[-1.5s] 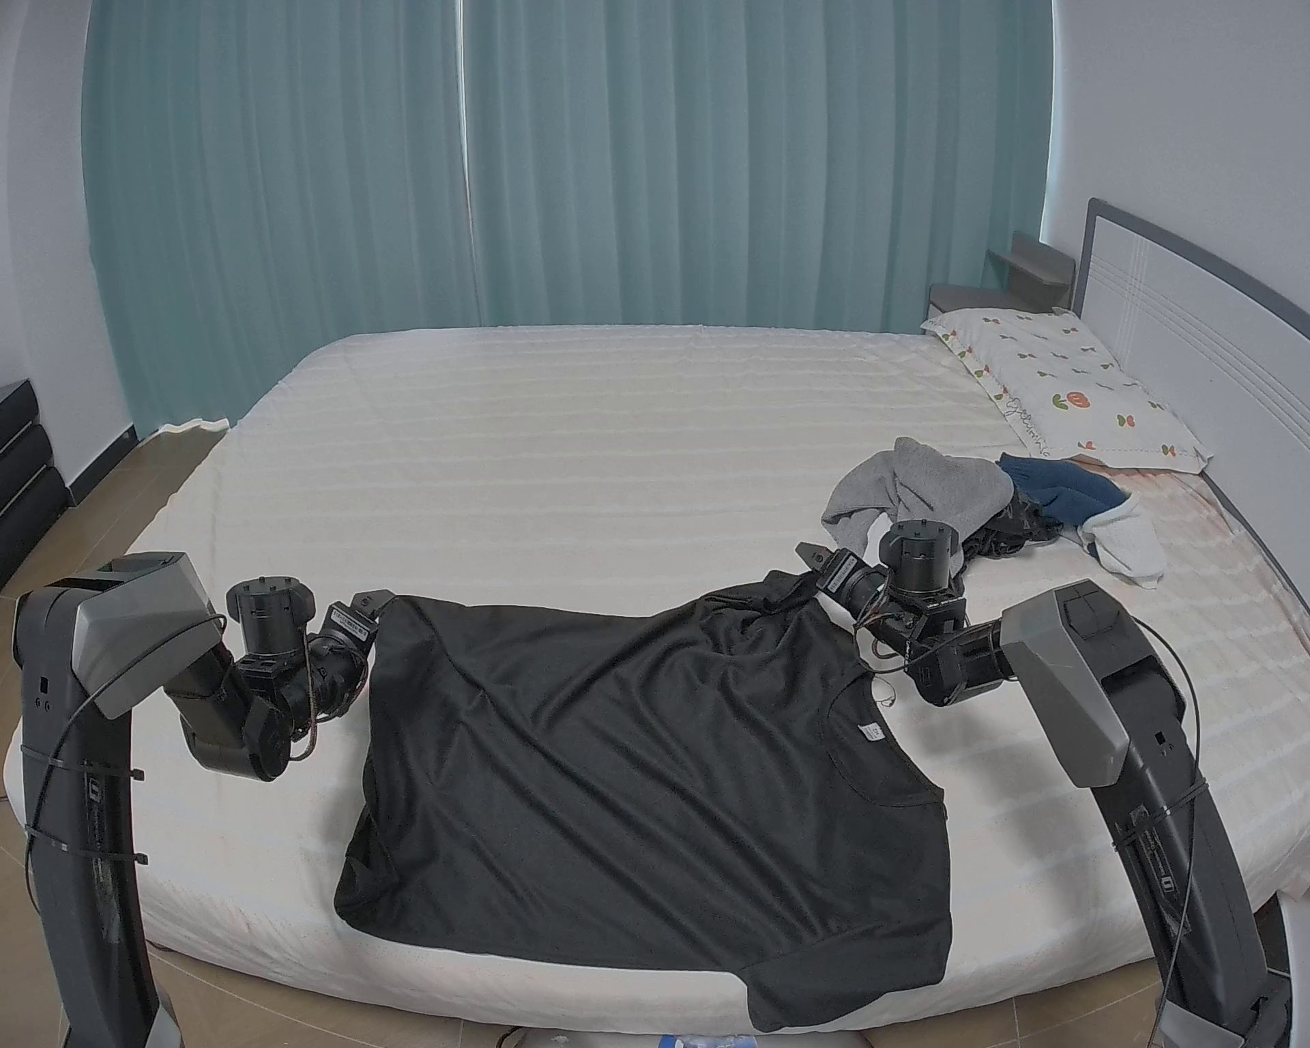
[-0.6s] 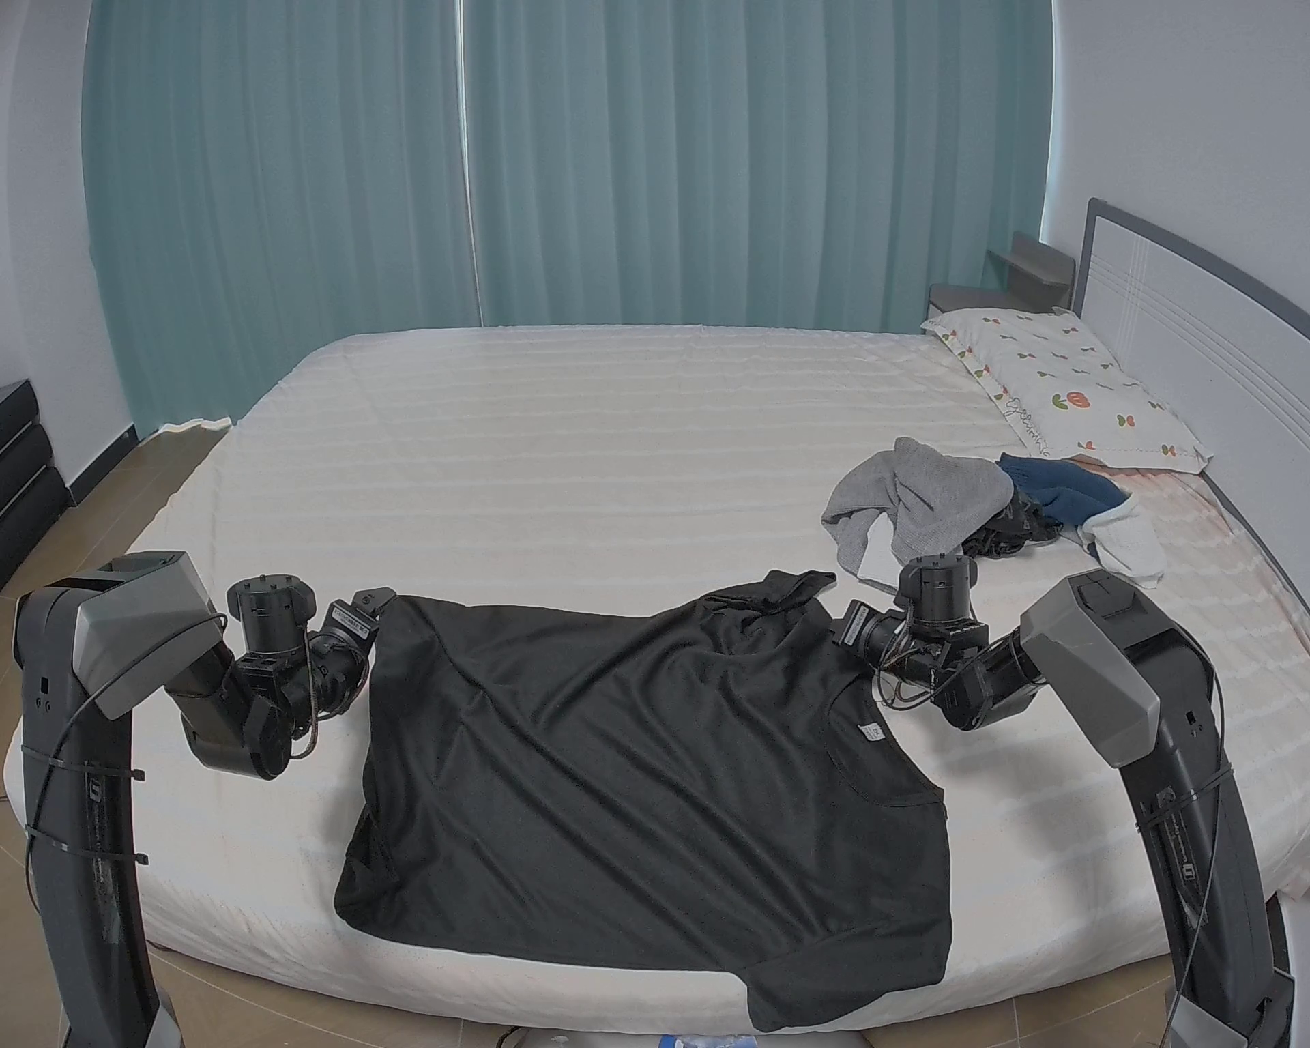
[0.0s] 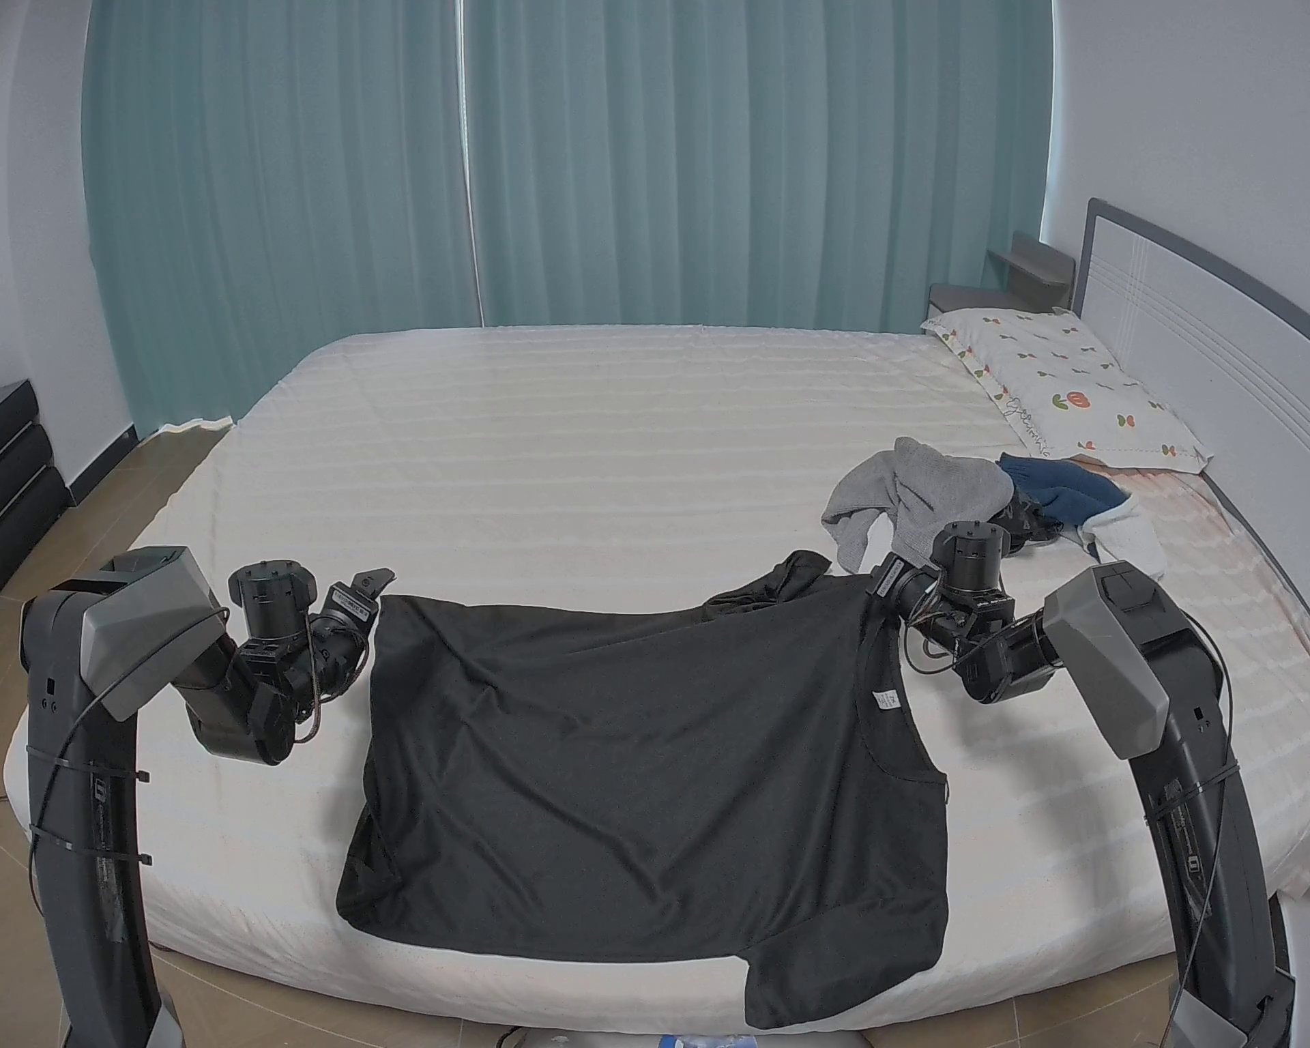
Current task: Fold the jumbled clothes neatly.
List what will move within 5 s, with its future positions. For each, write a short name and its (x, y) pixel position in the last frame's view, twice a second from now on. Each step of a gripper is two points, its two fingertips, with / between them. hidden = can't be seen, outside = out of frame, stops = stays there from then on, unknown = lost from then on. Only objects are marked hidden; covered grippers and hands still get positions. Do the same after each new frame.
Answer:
black T-shirt: (659, 774) (659, 775) (659, 776) (659, 772) (655, 743) (654, 746) (653, 749) (653, 751) (653, 746) (653, 732) (653, 718)
robot's left gripper: (360, 647)/(389, 578) (364, 646)/(401, 583) (389, 626)/(421, 581) (393, 590)/(395, 587) (369, 568)/(371, 564) (368, 604)/(393, 566) (352, 623)/(392, 563) (336, 668)/(380, 603) (344, 798)/(389, 724) (344, 807)/(389, 735) (341, 818)/(386, 750)
robot's right gripper: (882, 562)/(885, 564) (887, 575)/(890, 577) (891, 580)/(894, 582) (894, 566)/(897, 568) (900, 535)/(903, 537) (873, 543)/(907, 567) (879, 548)/(933, 585) (901, 634)/(960, 673) (914, 756)/(976, 799) (919, 770)/(975, 810) (923, 795)/(978, 834)

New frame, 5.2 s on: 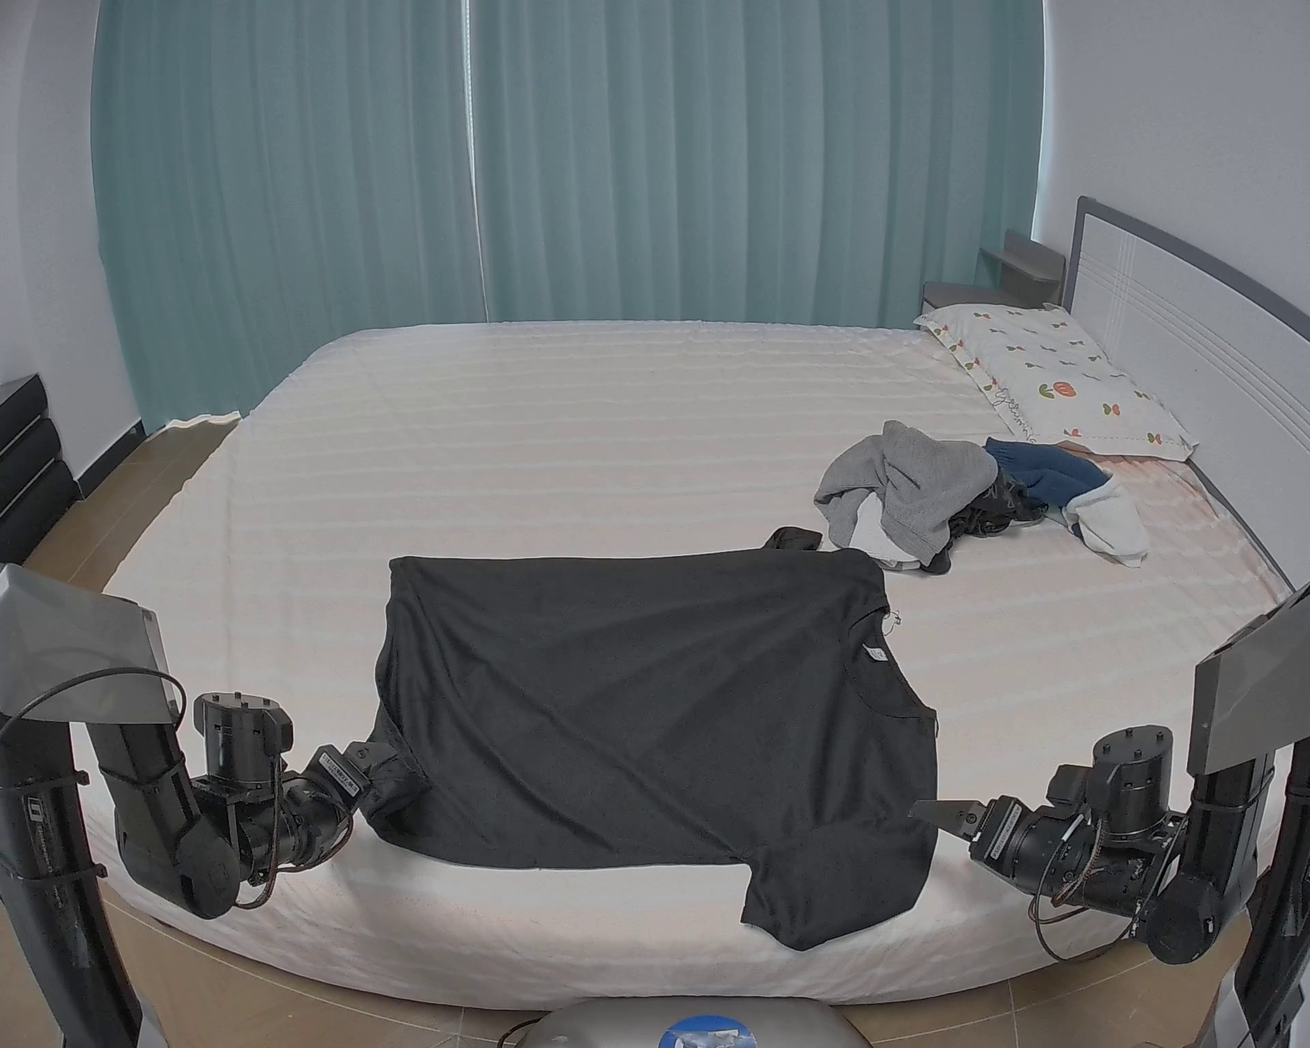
robot's left gripper: (344, 821)/(390, 755) (343, 805)/(391, 740) (360, 802)/(367, 794) (320, 840)/(324, 837) (286, 824)/(345, 780) (333, 753)/(395, 699) (427, 776)/(488, 715) (396, 793)/(457, 734) (315, 809)/(369, 748) (295, 837)/(347, 778) (306, 842)/(347, 796)

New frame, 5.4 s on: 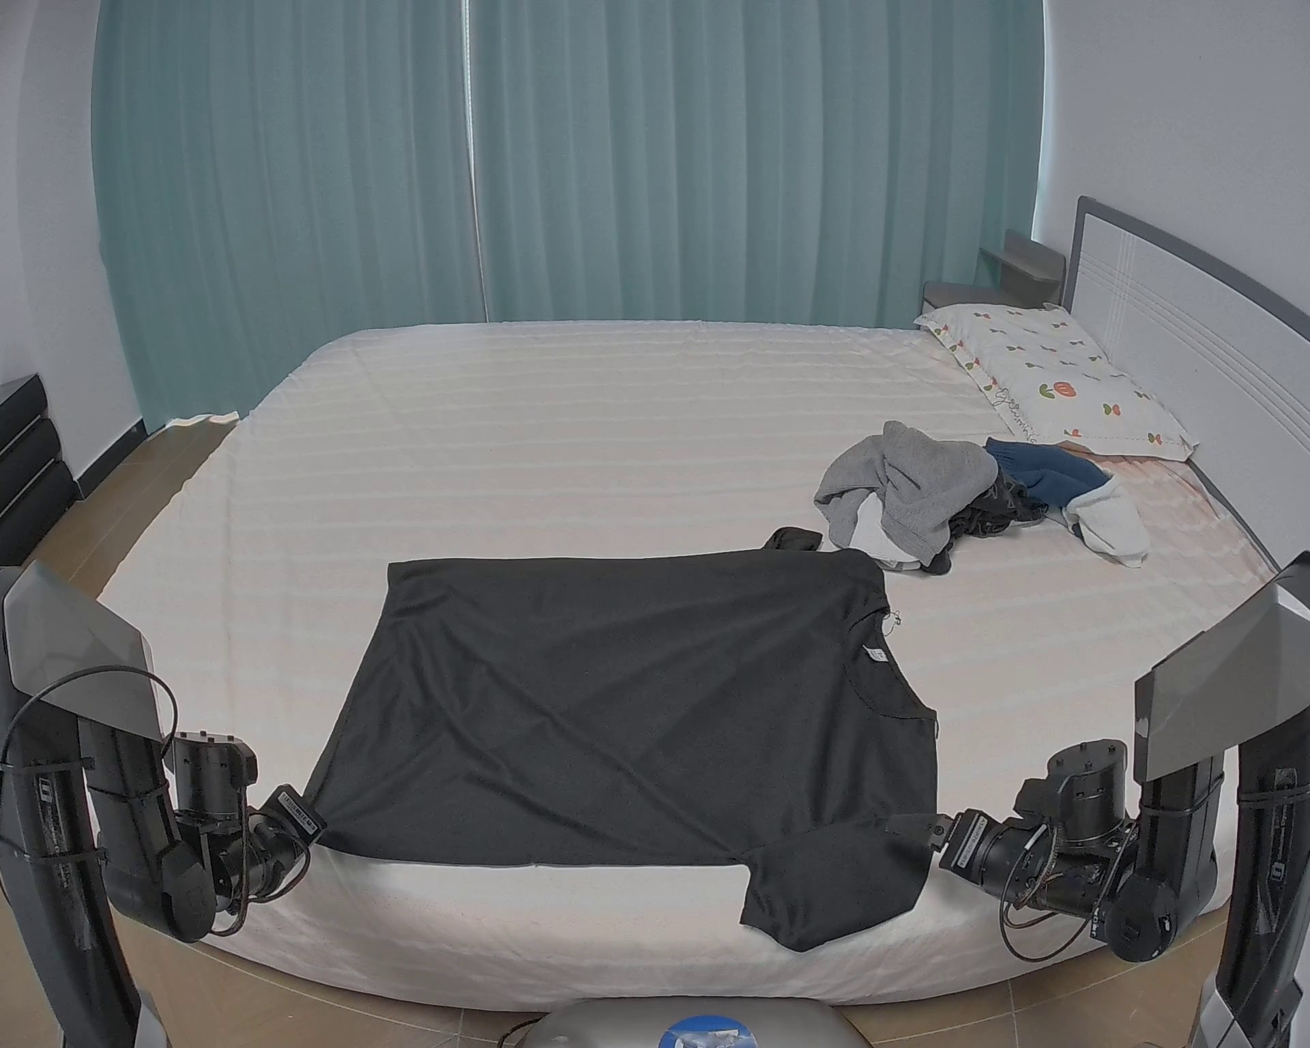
robot's right gripper: (896, 813)/(954, 849) (890, 799)/(941, 822) (913, 733)/(916, 735) (880, 701)/(920, 719) (890, 738)/(952, 766) (856, 791)/(920, 814) (884, 803)/(887, 805) (899, 810)/(904, 811) (851, 777)/(917, 802) (898, 793)/(901, 795) (935, 808)/(938, 810)

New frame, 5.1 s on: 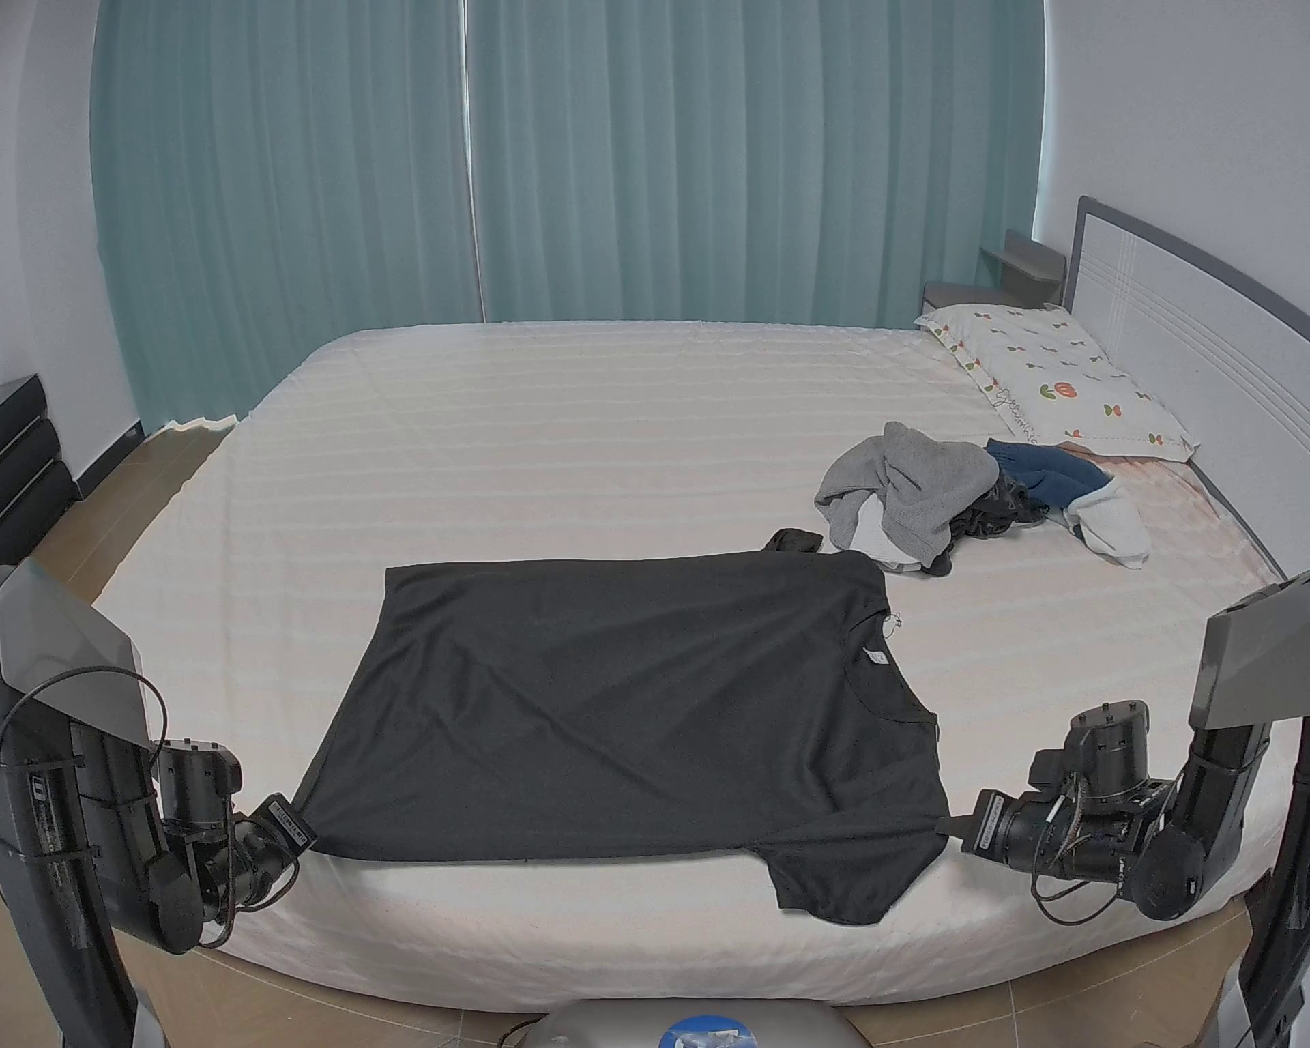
black T-shirt: (647, 710) (652, 729) (651, 749) (649, 755) (649, 757) (649, 757) (649, 757) (649, 757) (651, 757) (659, 768) (675, 794)
robot's left gripper: (295, 833)/(298, 830) (286, 861)/(290, 859) (290, 903)/(294, 901) (291, 895)/(295, 893) (262, 908)/(333, 876) (274, 882)/(336, 840) (279, 878)/(339, 834) (279, 869)/(338, 824) (276, 853)/(334, 807) (276, 850)/(330, 798) (285, 840)/(336, 785)
robot's right gripper: (942, 815)/(945, 816) (978, 848)/(981, 848) (986, 876)/(990, 876) (978, 878)/(981, 878) (939, 840)/(1002, 846) (923, 809)/(990, 819) (959, 821)/(962, 822) (942, 825)/(1000, 841) (936, 802)/(998, 828) (937, 784)/(996, 815) (937, 783)/(995, 814)

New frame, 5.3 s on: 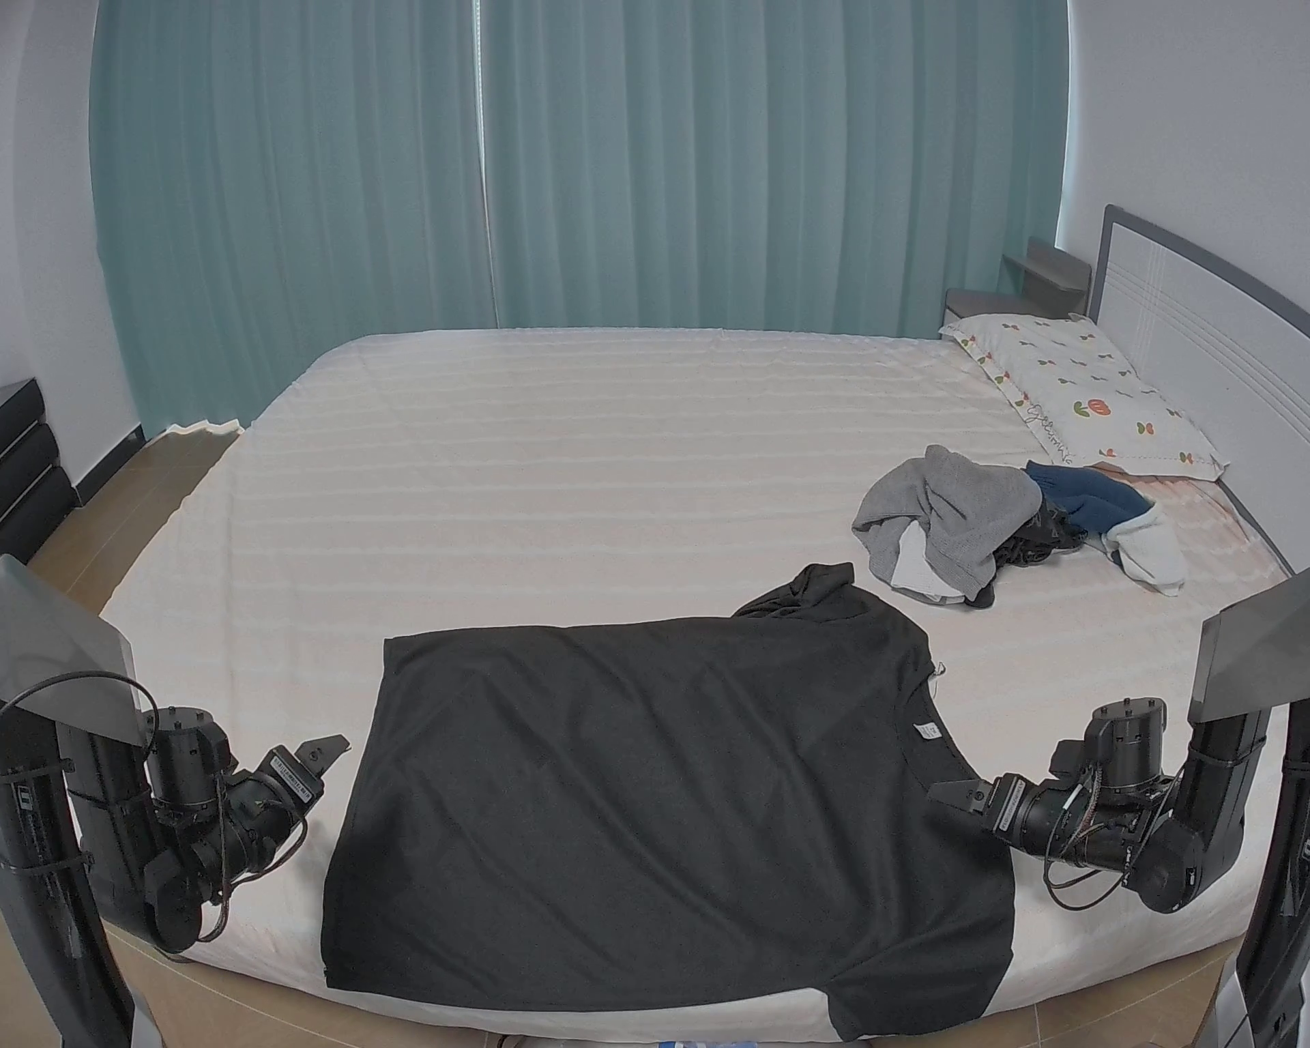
robot's left gripper: (295, 805)/(342, 745) (319, 714)/(366, 653) (372, 636)/(419, 578) (384, 641)/(434, 591) (374, 652)/(426, 604) (388, 655)/(420, 626) (387, 613)/(390, 610) (380, 600)/(382, 598) (377, 608)/(380, 605) (378, 619)/(381, 616) (377, 627)/(379, 624)
robot's right gripper: (935, 782)/(993, 813) (934, 783)/(992, 814) (930, 786)/(989, 817) (927, 788)/(986, 819) (927, 789)/(985, 819) (927, 789)/(985, 819) (927, 788)/(985, 819) (933, 742)/(984, 782) (945, 689)/(989, 736) (918, 617)/(967, 667) (897, 582)/(945, 629)

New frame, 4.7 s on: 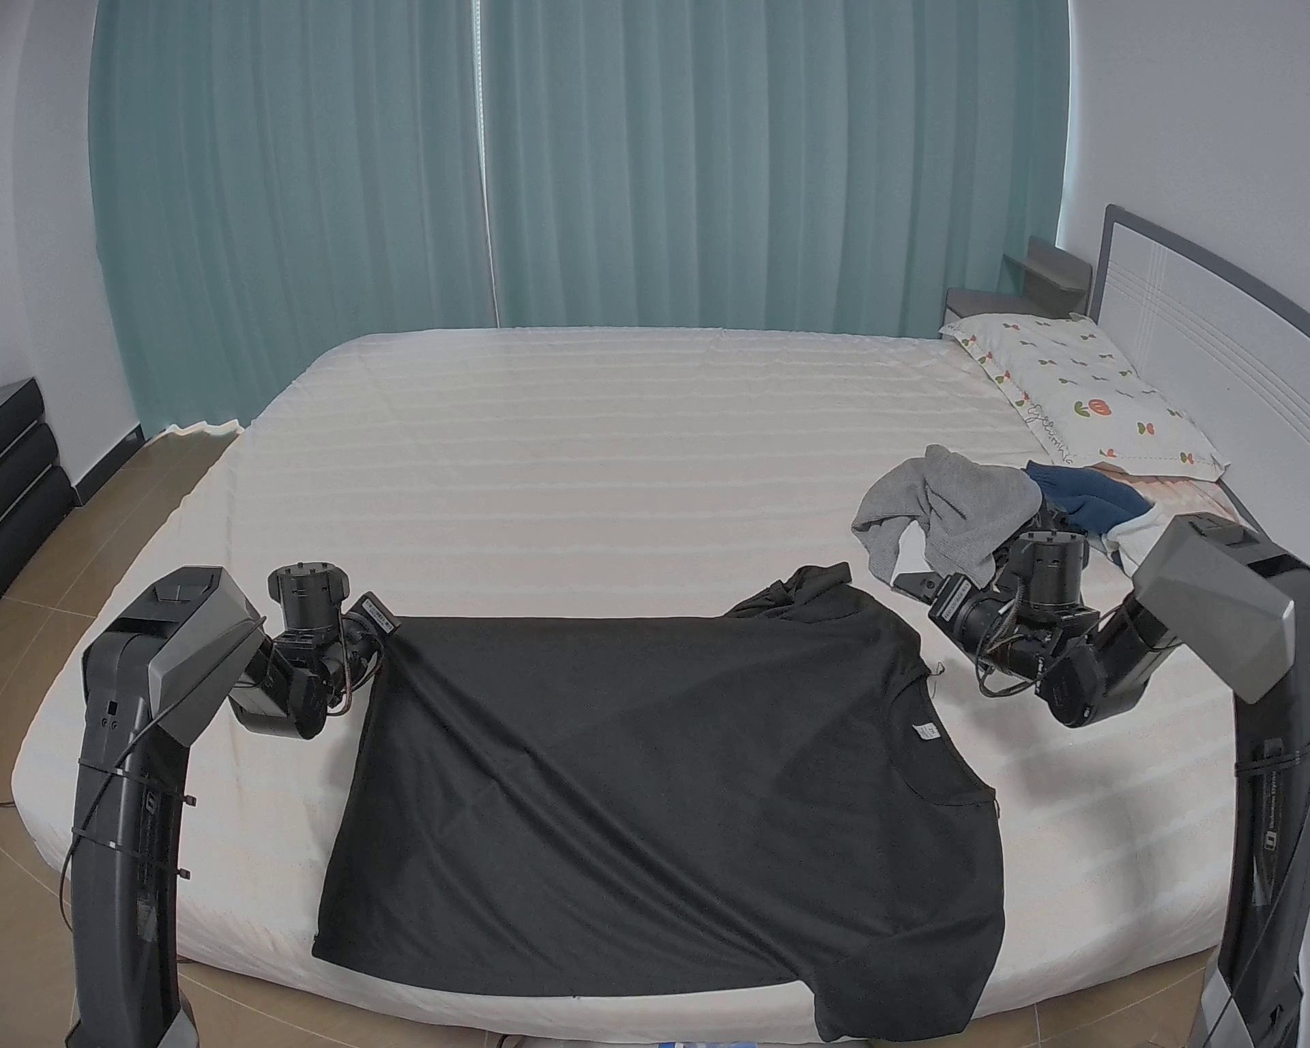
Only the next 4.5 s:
black T-shirt: (673, 800) (673, 800) (674, 800) (676, 795) (678, 789) (680, 790) (680, 792) (680, 792) (676, 767) (673, 751)
robot's left gripper: (376, 622)/(379, 619) (376, 629)/(379, 626) (376, 628)/(379, 625) (375, 614)/(378, 612) (375, 610)/(378, 607) (385, 610)/(388, 607) (367, 644)/(414, 594) (347, 642)/(391, 585) (336, 702)/(382, 638) (327, 805)/(377, 743)
robot's right gripper: (902, 574)/(950, 624) (896, 596)/(943, 641) (915, 617)/(917, 619) (927, 591)/(930, 594) (933, 579)/(935, 582) (933, 586)/(936, 588) (908, 569)/(952, 614) (908, 559)/(955, 607) (936, 634)/(988, 685) (941, 700)/(988, 755)

